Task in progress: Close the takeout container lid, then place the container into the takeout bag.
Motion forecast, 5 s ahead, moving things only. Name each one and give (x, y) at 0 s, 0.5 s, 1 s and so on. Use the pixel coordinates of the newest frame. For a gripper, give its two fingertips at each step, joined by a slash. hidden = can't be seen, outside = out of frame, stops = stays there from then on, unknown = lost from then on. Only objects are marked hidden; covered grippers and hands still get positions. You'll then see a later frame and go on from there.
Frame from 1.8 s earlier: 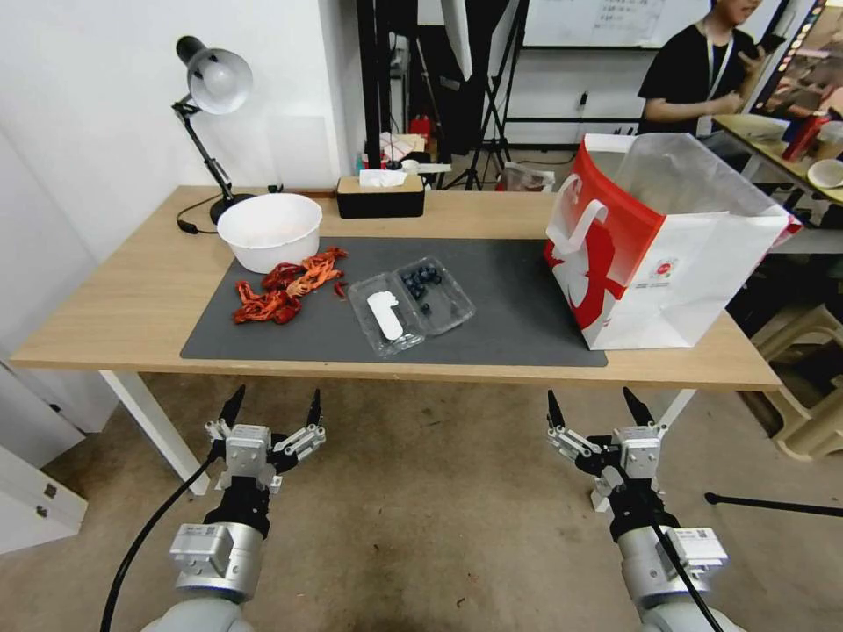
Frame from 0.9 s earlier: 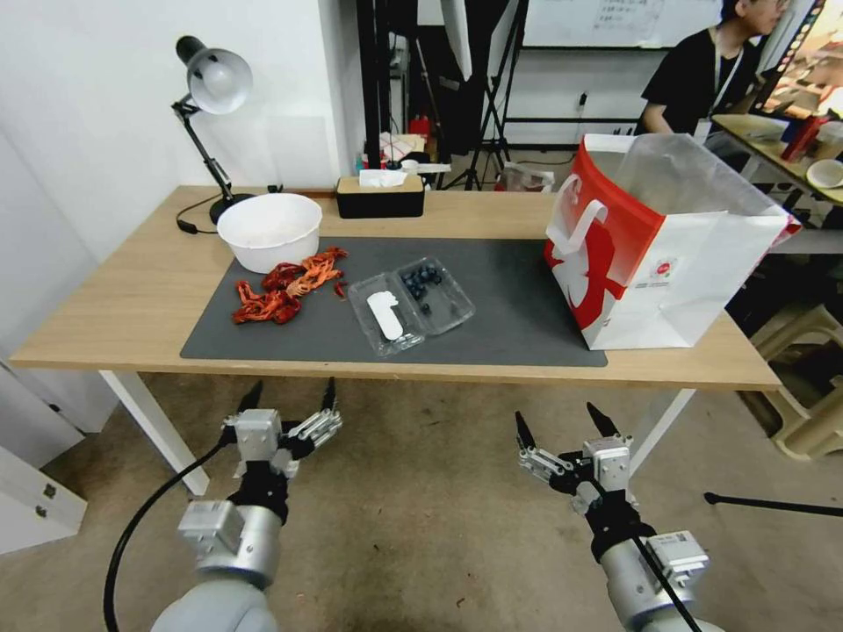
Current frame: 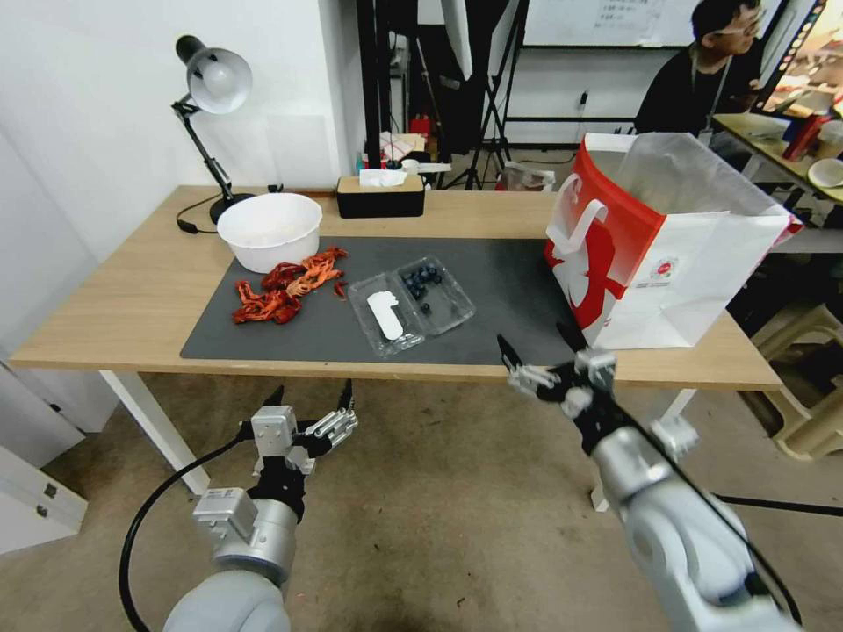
clear plastic clamshell container with blueberries: (411, 305) (411, 305) (411, 305) (412, 305) (414, 305) (415, 307) (423, 302) stops
robot's left gripper: (285, 388)/(350, 381) (274, 395)/(338, 386) (273, 400)/(337, 390) (276, 401)/(338, 391) (277, 402)/(339, 392) (278, 402)/(340, 393) (278, 401)/(340, 392) (279, 400)/(341, 392) (281, 399)/(343, 391) (280, 396)/(342, 388) (289, 394)/(349, 386)
robot's right gripper: (558, 326)/(501, 339) (508, 277)/(460, 292) (491, 271)/(445, 292) (484, 288)/(442, 309) (491, 289)/(449, 309) (499, 288)/(456, 308) (505, 291)/(461, 311) (502, 300)/(458, 322) (509, 288)/(463, 309) (529, 260)/(476, 271) (596, 331)/(533, 338)

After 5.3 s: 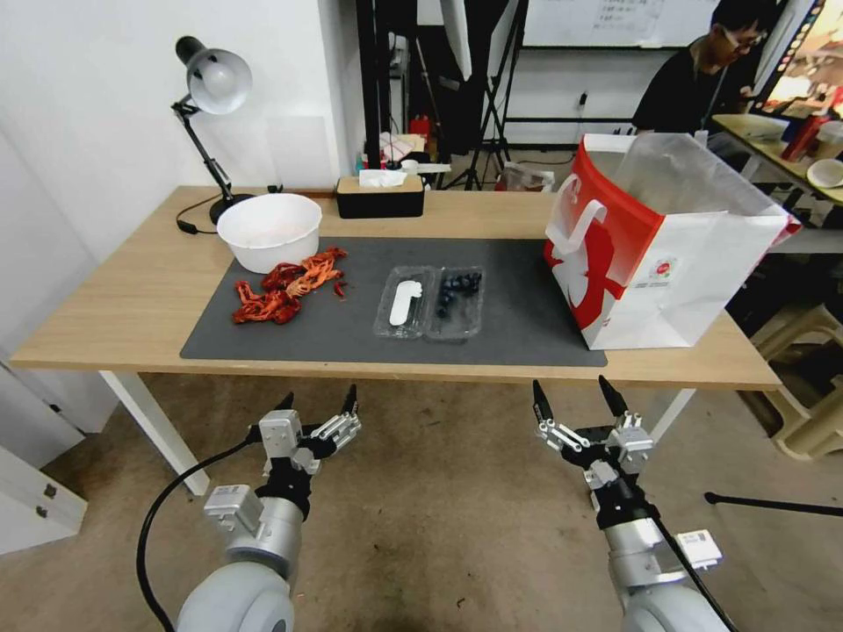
clear plastic clamshell container with blueberries: (429, 303) (429, 303) (429, 303) (429, 303) (429, 303) (429, 303) (429, 303) (432, 299) (441, 293) (453, 291) (457, 292)
robot's left gripper: (296, 395)/(355, 386) (334, 360)/(370, 328) (404, 326)/(424, 283) (410, 344)/(437, 304) (406, 344)/(434, 305) (411, 341)/(438, 301) (413, 340)/(439, 301) (410, 340)/(436, 300) (416, 308)/(439, 270) (440, 289)/(474, 263) (466, 293)/(492, 269)
robot's right gripper: (599, 378)/(536, 384) (570, 372)/(510, 383) (568, 382)/(508, 393) (571, 388)/(511, 399) (570, 393)/(510, 405) (572, 395)/(511, 406) (572, 399)/(511, 410) (572, 404)/(511, 416) stops

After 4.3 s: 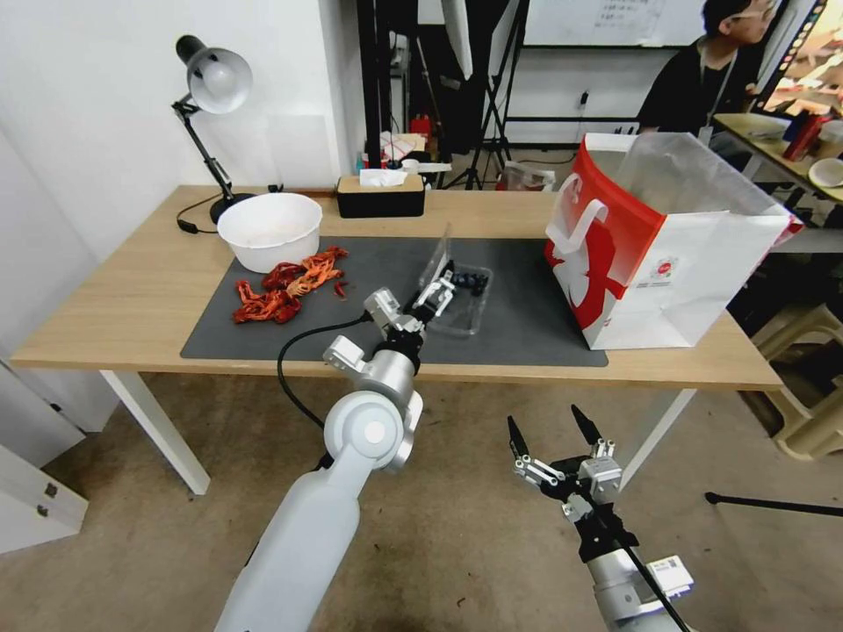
clear plastic clamshell container with blueberries: (452, 291) (456, 292) (460, 293) (462, 294) (462, 295) (462, 295) (462, 295) (462, 296) (463, 294) (493, 246) (540, 168)
robot's left gripper: (421, 293)/(451, 263) (459, 293)/(492, 265) (471, 302)/(488, 289) (468, 305)/(468, 305) (471, 310)/(471, 310) (470, 309)/(470, 309) (467, 310)/(467, 309) (468, 310)/(468, 310) (460, 303)/(460, 303) (365, 314)/(372, 314) (287, 347)/(324, 346)
robot's right gripper: (571, 407)/(510, 419) (571, 408)/(510, 420) (560, 383)/(505, 393) (562, 293)/(540, 267) (540, 295)/(511, 263) (504, 301)/(468, 275) (495, 311)/(459, 287) (480, 307)/(459, 294) (473, 301)/(472, 300) (474, 281)/(474, 280) (487, 196)/(487, 196)

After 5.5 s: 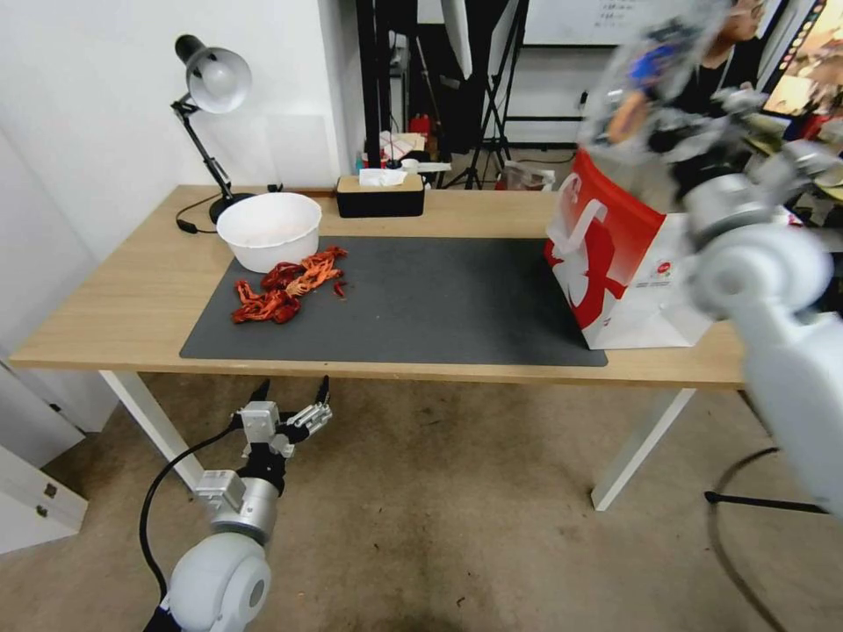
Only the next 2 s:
clear plastic clamshell container with blueberries: (647, 79) (711, 96) hidden hidden hidden
robot's right gripper: (659, 86)/(659, 86) (729, 116)/(718, 113) (721, 133)/(676, 125) (677, 226)/(609, 233) (643, 376)/(578, 381)

